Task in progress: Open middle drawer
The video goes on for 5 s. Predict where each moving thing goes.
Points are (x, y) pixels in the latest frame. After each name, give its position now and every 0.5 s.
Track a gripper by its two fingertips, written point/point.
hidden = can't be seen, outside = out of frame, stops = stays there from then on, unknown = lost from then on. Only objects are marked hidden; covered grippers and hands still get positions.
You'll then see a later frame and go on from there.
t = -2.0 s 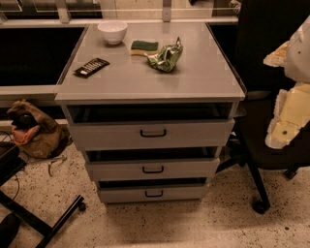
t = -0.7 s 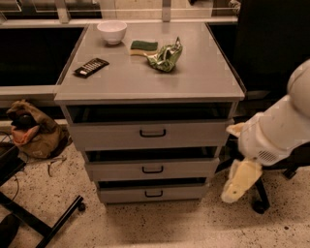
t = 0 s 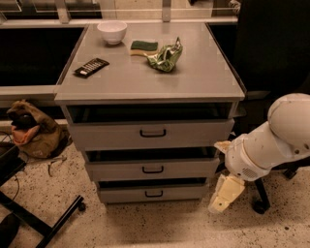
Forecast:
robot gripper: (215, 144)/(213, 211) (215, 155)/(209, 219) (209, 161)/(199, 220) (204, 163)/(191, 219) (198, 163)/(185, 218) (191, 163)/(177, 216) (184, 160)/(171, 210) (180, 157)/(167, 207) (177, 154)/(165, 201) (174, 150)/(163, 195) (176, 151)/(164, 194)

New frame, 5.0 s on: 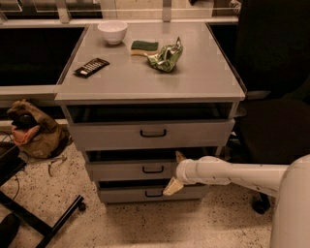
robot gripper: (176, 151)/(164, 194) (175, 149)/(163, 192) (171, 147)/(160, 187) (168, 147)/(159, 188) (167, 149)/(160, 190) (168, 151)/(163, 194) (171, 155)/(168, 201) (179, 164)/(175, 210) (180, 165)/(176, 212) (175, 153)/(170, 199) (170, 148)/(165, 193)

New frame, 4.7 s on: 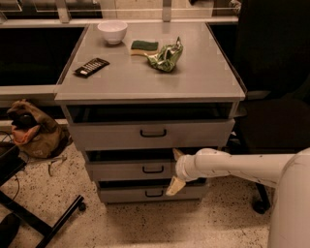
gray drawer with black handle: (152, 164) (152, 164) (152, 164) (152, 164) (153, 165) (153, 167) (153, 169) (153, 172) (153, 175) (153, 178) (153, 180)
robot gripper: (173, 149)/(168, 195) (169, 148)/(164, 191) (166, 149)/(162, 191) (164, 152)/(163, 194) (167, 156)/(165, 203) (167, 159)/(166, 206) (168, 162)/(167, 209) (168, 165)/(168, 212) (168, 171)/(168, 217) (168, 176)/(168, 222) (167, 179)/(169, 226)

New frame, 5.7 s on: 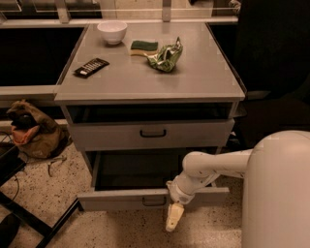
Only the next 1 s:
gray drawer with black handle: (153, 182) (153, 184) (154, 190)
robot gripper: (167, 183)/(169, 230) (168, 186)/(171, 234) (172, 195)/(174, 245)

